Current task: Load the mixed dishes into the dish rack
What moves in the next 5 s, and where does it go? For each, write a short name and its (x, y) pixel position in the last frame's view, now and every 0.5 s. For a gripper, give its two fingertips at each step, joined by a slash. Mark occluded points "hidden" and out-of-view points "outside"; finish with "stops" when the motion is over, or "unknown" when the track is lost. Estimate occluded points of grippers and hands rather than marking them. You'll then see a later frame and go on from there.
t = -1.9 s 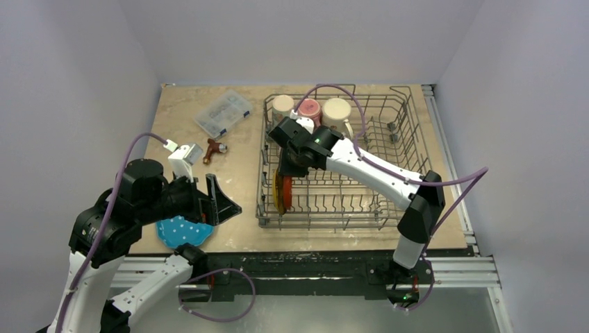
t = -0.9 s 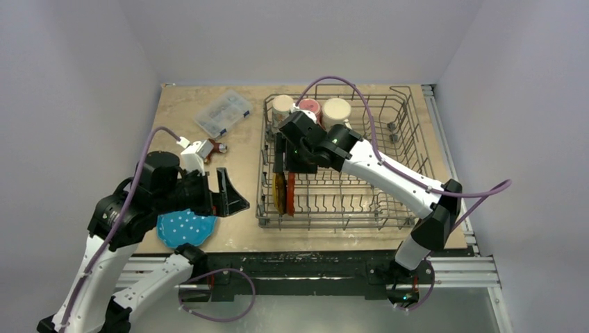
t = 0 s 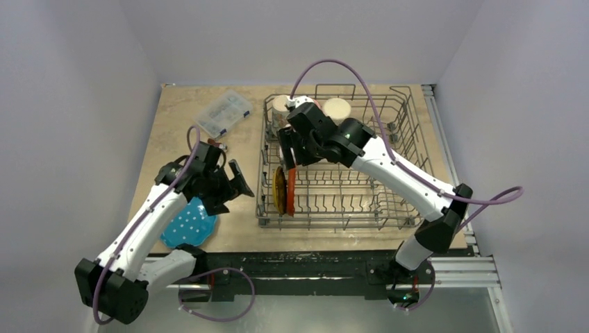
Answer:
blue polka-dot plate: (188, 221) (188, 221) (189, 220) (189, 221) (190, 220) (192, 220) (197, 219) (200, 222) (201, 223) (197, 224) (197, 209)
robot's left gripper: (229, 210)/(252, 194) (211, 208)/(232, 196) (211, 219)/(223, 212) (214, 216)/(215, 215) (209, 208)/(210, 207) (205, 200)/(207, 199) (224, 205)/(225, 204) (227, 215)/(232, 211) (223, 216)/(229, 213) (220, 214)/(222, 213) (208, 192)/(210, 191)
robot's right gripper: (287, 160)/(308, 153) (306, 158)/(331, 149) (315, 152)/(342, 143) (313, 152)/(340, 144) (305, 149)/(332, 141) (295, 149)/(321, 140) (294, 151)/(320, 142) (299, 152)/(325, 144) (302, 152)/(328, 143) (303, 153)/(329, 144) (299, 155)/(325, 146)

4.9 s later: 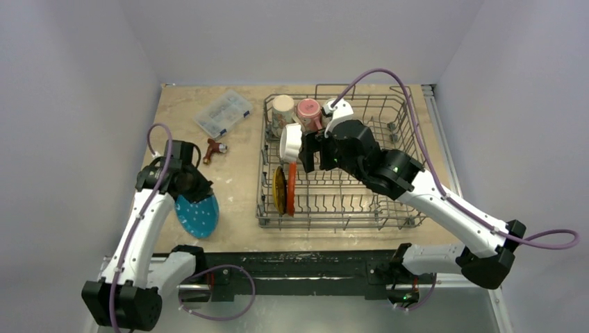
blue polka-dot plate: (197, 212) (200, 192) (209, 168) (217, 158) (224, 148) (230, 152) (240, 152) (260, 146) (280, 132) (280, 134) (283, 136)
robot's left gripper: (210, 194)/(211, 193) (203, 180)/(204, 178) (211, 149)/(212, 147) (220, 129)/(220, 127) (222, 125)/(222, 123) (223, 126)/(223, 124) (229, 126)/(231, 103) (219, 120)/(230, 103) (241, 158)/(254, 142) (256, 146)/(260, 140) (260, 146)/(263, 139)
robot's right gripper: (300, 154)/(326, 145) (295, 156)/(320, 147) (269, 158)/(289, 142) (224, 170)/(245, 148) (230, 155)/(247, 143) (235, 147)/(241, 143) (243, 148)/(249, 145) (270, 140)/(275, 140) (289, 126)/(291, 128) (289, 127)/(290, 128) (290, 133)/(300, 134)

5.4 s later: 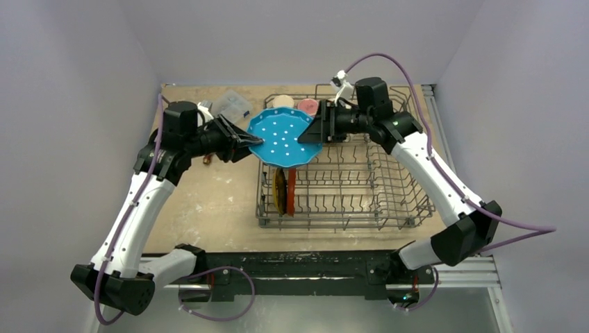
blue polka-dot plate: (285, 137) (281, 135) (276, 133) (272, 140) (271, 145) (270, 145) (270, 145) (270, 145) (268, 148) (269, 146) (304, 143)
robot's left gripper: (260, 146)/(263, 140) (264, 144)/(267, 131) (265, 138)/(267, 133) (261, 149)/(263, 143) (260, 155)/(262, 148) (260, 156)/(262, 149) (260, 158)/(262, 151) (259, 157)/(262, 150) (258, 156)/(263, 138) (254, 154)/(263, 127) (252, 144)/(263, 122)
robot's right gripper: (299, 141)/(307, 141) (293, 127)/(295, 129) (293, 126)/(297, 129) (288, 140)/(304, 140) (289, 149)/(308, 124) (264, 181)/(271, 148) (268, 172)/(273, 146) (269, 162)/(270, 155) (266, 163)/(268, 155) (268, 161)/(272, 154) (306, 141)/(312, 137)

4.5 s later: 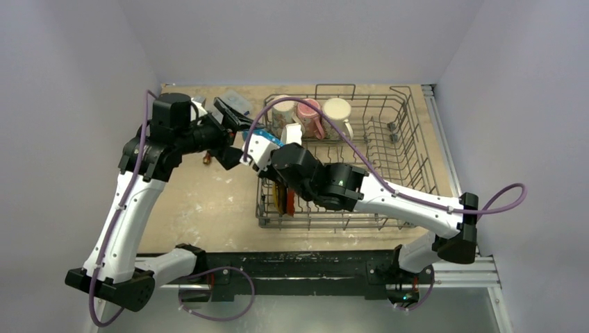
blue polka-dot plate: (270, 146) (306, 143) (334, 147) (326, 165) (318, 169) (313, 174) (311, 179) (311, 182) stops
robot's left gripper: (254, 153)/(263, 126) (252, 144)/(263, 122) (256, 148)/(267, 128) (249, 173)/(259, 160) (237, 191)/(248, 189) (239, 194)/(251, 191) stops
robot's right gripper: (270, 160)/(274, 153) (309, 139)/(315, 136) (332, 144)/(338, 145) (323, 161)/(328, 164) (311, 161)/(317, 163) (307, 164)/(313, 166) (306, 173)/(312, 174) (308, 178)/(318, 180) (299, 171)/(313, 174) (293, 168)/(307, 171) (293, 168)/(313, 171)

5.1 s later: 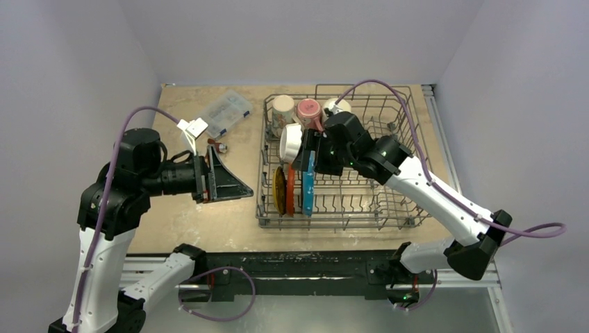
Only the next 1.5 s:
robot's left gripper: (242, 193)/(253, 190) (235, 171)/(249, 167) (196, 118)/(216, 118) (148, 89)/(172, 84)
robot's right gripper: (293, 166)/(314, 169) (297, 135)/(328, 133) (369, 92)/(407, 88) (454, 68)/(494, 72)

